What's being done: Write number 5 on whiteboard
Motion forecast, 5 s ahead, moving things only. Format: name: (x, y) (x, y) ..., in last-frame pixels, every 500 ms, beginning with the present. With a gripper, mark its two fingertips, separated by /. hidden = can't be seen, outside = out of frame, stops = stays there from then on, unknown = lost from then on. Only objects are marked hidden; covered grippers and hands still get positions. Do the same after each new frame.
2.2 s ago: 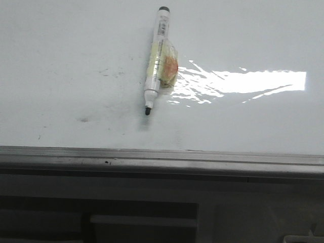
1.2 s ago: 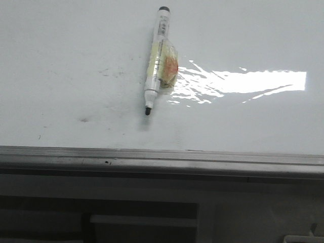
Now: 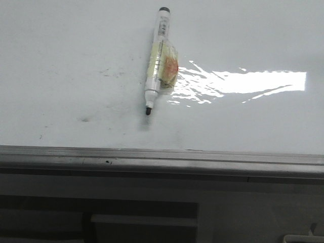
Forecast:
white marker with taped red magnet: (159, 62) (159, 62) (159, 62) (162, 64) (176, 84) (221, 49) (230, 49) (227, 59) (217, 40) (215, 11) (240, 24)
left gripper: outside outside (165, 82)/(128, 84) (161, 94)/(135, 92) (141, 131)/(131, 109) (166, 110)/(158, 66) (170, 109)/(162, 60) (176, 112)/(162, 54) (188, 109)/(166, 37) outside outside
right gripper: outside outside outside outside outside outside outside (207, 43)/(211, 25) (205, 43)/(209, 25) outside (228, 13)/(231, 4)

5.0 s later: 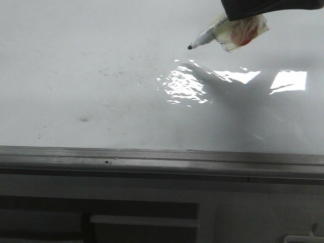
white marker with taped red magnet: (240, 24) (257, 47) (274, 71) (284, 96) (235, 94) (233, 49) (237, 39) (240, 52) (239, 55) (233, 58) (234, 59)
right gripper: (228, 13)/(231, 4) (243, 36)/(246, 27) (259, 59)/(262, 50) (267, 85)/(271, 74) (217, 83)/(222, 72) (218, 36)/(221, 25) (222, 25)/(226, 15) (223, 39)/(227, 29) (222, 43)/(226, 33) (216, 46)/(220, 36) (217, 47)/(221, 37)

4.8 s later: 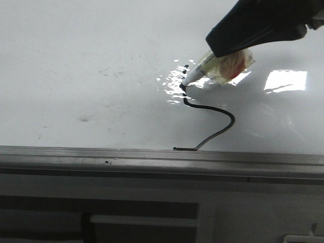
white marker with taped red magnet: (230, 60) (241, 57) (299, 43) (199, 3) (176, 31) (163, 44) (164, 33) (145, 19) (128, 21) (121, 36) (116, 52)
left gripper: outside outside outside outside outside (149, 142)/(133, 100) (152, 129)/(128, 86) (146, 94)/(122, 77) (138, 81)/(116, 81) (133, 93)/(111, 93) (132, 101)/(107, 103)
right gripper: (212, 49)/(216, 38) (225, 46)/(229, 35) (285, 28)/(289, 18) outside outside (139, 28)/(144, 8) (131, 21)/(138, 4) outside outside outside outside

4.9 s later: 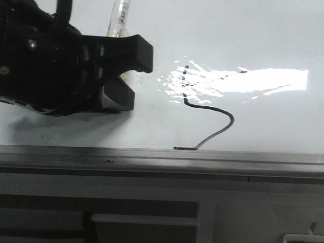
white marker with taped red magnet: (115, 48) (118, 66) (121, 84) (121, 87) stops
left gripper: (130, 102)/(107, 102) (144, 98)/(106, 104) (159, 93)/(105, 106) outside outside outside outside outside outside outside outside

